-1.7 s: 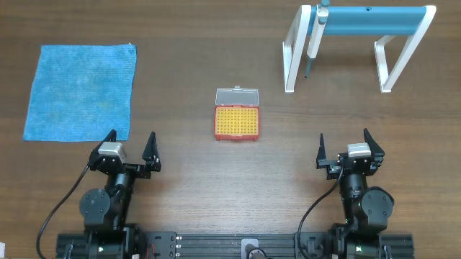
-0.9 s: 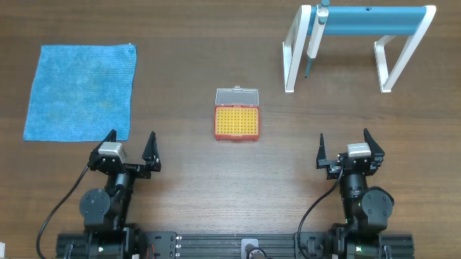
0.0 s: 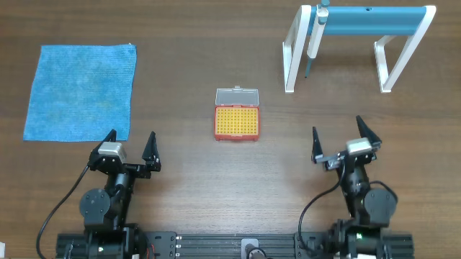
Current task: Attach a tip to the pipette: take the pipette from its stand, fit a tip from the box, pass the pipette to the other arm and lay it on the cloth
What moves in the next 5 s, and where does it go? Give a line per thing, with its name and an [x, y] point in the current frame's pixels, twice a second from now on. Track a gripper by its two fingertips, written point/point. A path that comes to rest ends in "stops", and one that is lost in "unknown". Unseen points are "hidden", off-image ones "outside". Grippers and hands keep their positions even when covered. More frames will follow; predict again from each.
robot's right gripper: [316, 126]/[356, 116] [320, 82]/[361, 74] [316, 90]/[355, 83] [311, 69]/[346, 66] [311, 45]/[345, 42] [307, 41]/[341, 40] [306, 40]/[339, 39] [307, 40]/[338, 39] [306, 39]/[338, 38] [313, 35]/[332, 35] [314, 35]/[318, 35]

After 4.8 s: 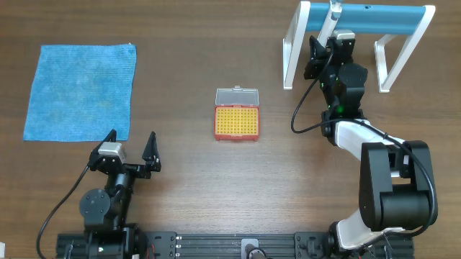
white and blue pipette: [327, 30] [298, 54] [268, 79] [249, 89] [235, 95] stops
robot's right gripper: [315, 36]/[319, 36] [319, 27]/[323, 27] [257, 67]/[261, 64] [232, 95]/[235, 92] [227, 92]/[231, 90] [227, 92]/[230, 90] [226, 93]/[230, 90] [226, 92]/[229, 89] [226, 93]/[229, 90] stops

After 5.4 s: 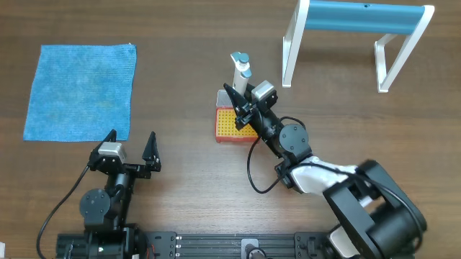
white and blue pipette: [240, 85] [247, 91] [251, 94] [247, 99] [237, 110] [232, 119] [230, 121] [219, 110] [120, 103] [58, 89] [67, 91]
yellow pipette tip: hidden hidden [242, 144] [230, 158] [226, 178] [226, 191] [227, 194] [228, 177] [150, 165] hidden hidden
robot's left gripper: [115, 127]/[151, 130] [115, 127]/[151, 130] [121, 128]/[154, 131] [163, 135]/[153, 137] [193, 94]/[190, 100] [235, 97]/[231, 105] [242, 102]/[242, 103] [226, 85]/[227, 84] [114, 81]/[118, 77] [58, 71]/[64, 70] [73, 75]/[79, 75]
robot's right gripper: [229, 81]/[232, 79] [238, 95]/[241, 92] [238, 95]/[241, 92] [224, 112]/[226, 110] [217, 126]/[218, 125] [214, 134]/[215, 132] [214, 138]/[214, 137] [244, 145]/[252, 142] [296, 113]/[323, 120] [291, 137]/[317, 151] [276, 134]/[302, 146]

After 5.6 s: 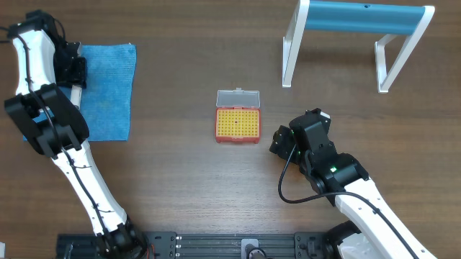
robot's left gripper: [77, 80]/[82, 80] [54, 77]/[85, 73] [27, 91]/[79, 86] [74, 205]/[116, 193] [77, 204]/[118, 195] [89, 124]/[127, 120] [108, 130]/[143, 127] stops
robot's right gripper: [276, 133]/[303, 146] [276, 133]/[303, 146] [285, 107]/[321, 109] [307, 144]/[347, 140] [310, 149]/[351, 145] [311, 149]/[351, 145] [311, 149]/[351, 145] [311, 149]/[351, 145] [311, 149]/[351, 145] [348, 123]/[385, 132] [338, 137]/[375, 141]

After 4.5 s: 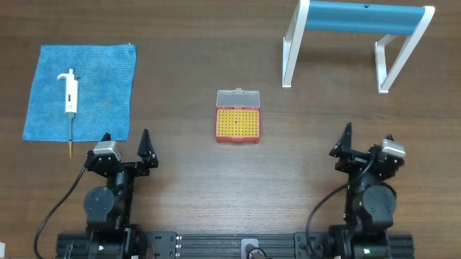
robot's right gripper: [348, 123]/[385, 132] [338, 137]/[375, 141] stops

